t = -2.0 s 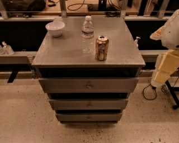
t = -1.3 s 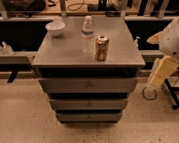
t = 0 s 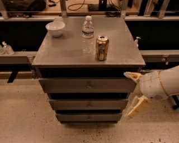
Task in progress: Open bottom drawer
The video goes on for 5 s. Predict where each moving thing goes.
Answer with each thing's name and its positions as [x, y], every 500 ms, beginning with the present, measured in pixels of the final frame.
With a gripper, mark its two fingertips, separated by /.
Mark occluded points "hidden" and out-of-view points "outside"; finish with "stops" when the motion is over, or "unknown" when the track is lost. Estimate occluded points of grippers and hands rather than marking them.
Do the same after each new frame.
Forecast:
white gripper with tan fingers: [124, 74]/[128, 118] [121, 80]/[125, 122] [119, 83]/[123, 124] [117, 88]/[120, 126] [116, 90]/[118, 126] [113, 93]/[117, 127] [105, 102]/[112, 132] [108, 109]/[116, 138] [109, 109]/[116, 137] [110, 111]/[117, 138] [111, 112]/[117, 138]

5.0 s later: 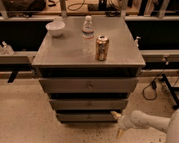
white gripper with tan fingers: [111, 112]/[117, 138] [109, 113]/[116, 139] [107, 115]/[115, 140] [106, 113]/[113, 136] [107, 111]/[112, 134] [108, 110]/[112, 131] [108, 110]/[110, 129] [107, 111]/[108, 123] [107, 112]/[107, 122] [107, 113]/[107, 123] [107, 112]/[108, 125]

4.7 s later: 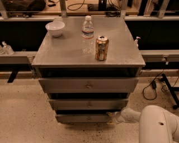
white gripper with tan fingers: [107, 113]/[107, 123] [107, 112]/[109, 126] [108, 111]/[111, 129] [108, 111]/[111, 130] [108, 113]/[110, 128] [108, 115]/[108, 125] [107, 116]/[108, 127] [107, 115]/[109, 132] [107, 113]/[111, 136] [106, 113]/[110, 137] [104, 115]/[109, 138]

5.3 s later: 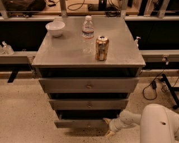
grey drawer with round knob: [89, 120] [89, 121] [89, 122] stops
white gripper with tan fingers: [103, 119]/[105, 136] [103, 122]/[104, 132] [103, 123]/[103, 130] [102, 124]/[104, 133] [102, 125]/[104, 136] [102, 124]/[105, 140] [102, 119]/[109, 142] [101, 121]/[104, 138] [101, 121]/[103, 131] [102, 118]/[102, 122] [102, 119]/[102, 121]

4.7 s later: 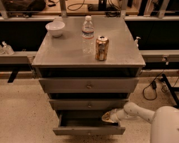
white gripper with tan fingers: [102, 117]/[102, 120] [102, 119]/[102, 121] [102, 121]/[102, 123] [102, 121]/[102, 123] [102, 121]/[102, 124] [102, 122]/[102, 124] [102, 122]/[102, 124] [102, 122]/[102, 124] [101, 123]/[102, 125] [100, 124]/[101, 126] [100, 126]/[100, 128]

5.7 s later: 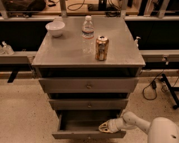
white gripper with tan fingers: [99, 128]/[99, 130] [98, 126]/[98, 128] [97, 125]/[98, 127] [98, 124]/[98, 126] [99, 123]/[99, 125] [100, 121]/[100, 124] [100, 122]/[100, 124] [99, 124]/[100, 126] [99, 126]/[99, 128] [99, 127]/[99, 129] [98, 128]/[99, 131]

